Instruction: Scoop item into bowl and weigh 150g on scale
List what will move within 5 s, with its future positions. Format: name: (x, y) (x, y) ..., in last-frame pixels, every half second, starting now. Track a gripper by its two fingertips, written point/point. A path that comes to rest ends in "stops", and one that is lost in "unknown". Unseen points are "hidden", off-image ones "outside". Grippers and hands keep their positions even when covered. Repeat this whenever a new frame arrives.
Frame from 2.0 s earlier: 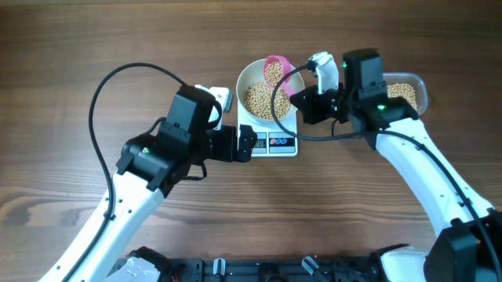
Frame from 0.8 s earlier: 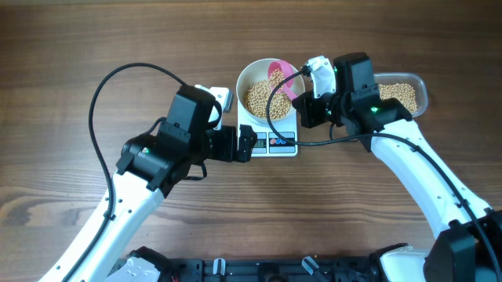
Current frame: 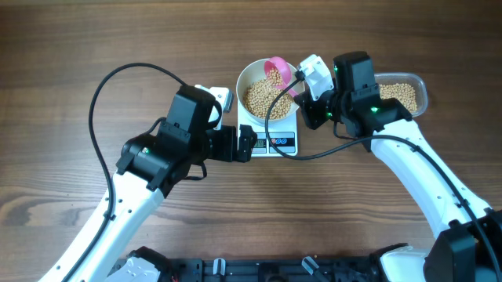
pink plastic scoop: (281, 75) (282, 75) (281, 78) (283, 73) (280, 73) (276, 73) (272, 73) (344, 71) (387, 76) (387, 91) (385, 98)
robot's right gripper: (297, 99)/(297, 99) (297, 99)/(298, 99) (300, 99)/(300, 99) (301, 95)/(302, 95) (297, 97)/(297, 97) (293, 98)/(293, 98) (291, 97)/(291, 97) (389, 80)/(390, 80) (395, 98)/(395, 98) (390, 119)/(390, 119) (387, 126)/(387, 126)

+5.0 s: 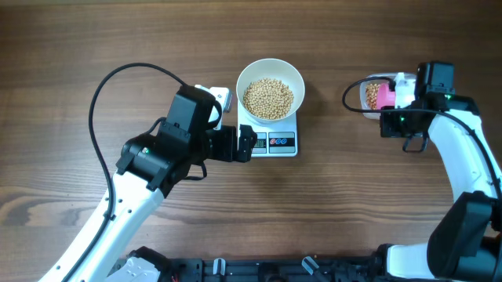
pink plastic scoop: (385, 98) (380, 97) (396, 89) (354, 72) (300, 71) (279, 79) (282, 78) (284, 77) (298, 68) (354, 66) (412, 92)
robot's right gripper: (387, 126)/(387, 126) (378, 124)/(378, 124) (397, 117)/(397, 117) (369, 90)/(369, 90) (306, 100)/(306, 100) (297, 107)/(297, 106) (300, 105)/(300, 104) (300, 104)/(301, 104) (300, 104)/(301, 103) (369, 78)/(369, 79) (405, 114)/(406, 114)

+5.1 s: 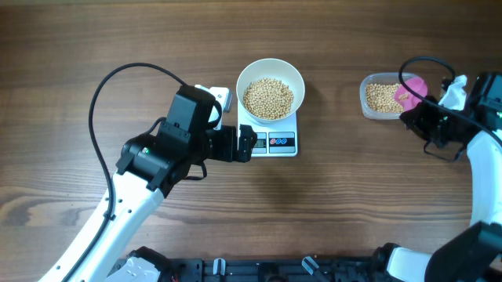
pink plastic scoop: (411, 96) (406, 100) (401, 103) (395, 107) stops
robot's right gripper: (403, 116)/(403, 117) (398, 106)/(408, 118) (401, 84)/(425, 107) (401, 123)/(431, 149) (400, 128)/(423, 160) (391, 99)/(431, 113) (377, 128)/(415, 131) (369, 142)/(406, 144) (361, 144)/(398, 143) stops

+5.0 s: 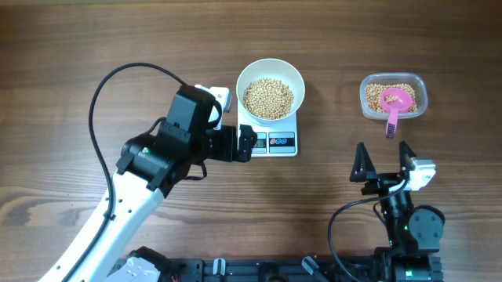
robot's left gripper: (217, 132)/(256, 138) (217, 132)/(256, 138) (217, 132)/(256, 138) (217, 132)/(256, 138) (215, 138)/(254, 143) (204, 153)/(242, 165) (168, 149)/(208, 160) (144, 142)/(185, 149) (144, 144)/(185, 149) (145, 149)/(185, 152) (139, 148)/(181, 152)

